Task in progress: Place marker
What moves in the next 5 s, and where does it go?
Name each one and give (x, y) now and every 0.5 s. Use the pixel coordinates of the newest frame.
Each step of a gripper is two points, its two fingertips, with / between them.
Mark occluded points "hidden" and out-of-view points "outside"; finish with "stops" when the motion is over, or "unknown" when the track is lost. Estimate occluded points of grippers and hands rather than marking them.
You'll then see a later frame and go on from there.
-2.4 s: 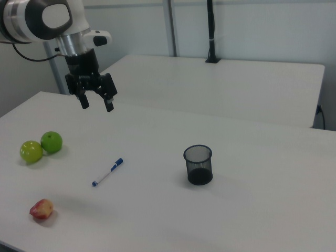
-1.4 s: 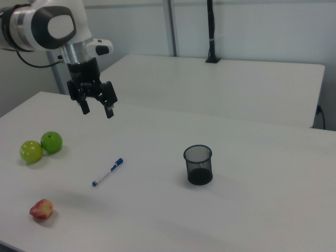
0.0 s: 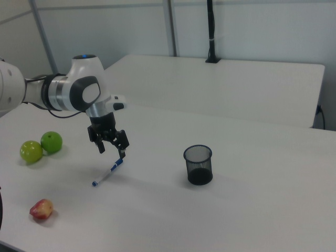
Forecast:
blue and white marker: (108, 172) (108, 172) (108, 172) (108, 171) (109, 168) (109, 164) (103, 139) (116, 135) (133, 135) (154, 133) (176, 129)
gripper: (123, 157)/(104, 153) (125, 167)/(107, 162) (125, 170)/(110, 166) (120, 171)/(113, 169) (118, 170)/(115, 169) (117, 162)/(114, 161) (112, 138)/(108, 138) (112, 122)/(108, 122) (136, 130)/(132, 129) (175, 135)/(171, 134) (191, 123)/(187, 122)

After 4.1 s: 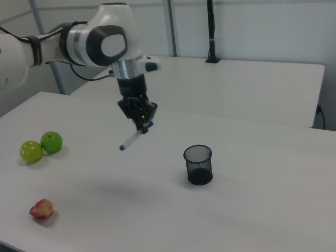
blue and white marker: (136, 135) (158, 132) (180, 129) (192, 132) (197, 138) (198, 144) (199, 150) (200, 156) (200, 160) stops
gripper: (145, 132)/(141, 131) (180, 134)/(175, 133) (194, 121)/(190, 120) (203, 121)/(198, 120) (207, 128)/(203, 128) (208, 134)/(204, 133) (207, 136)/(203, 136) (210, 137)/(200, 135) (213, 136)/(193, 131) (200, 124)/(179, 121) (161, 115)/(140, 113)

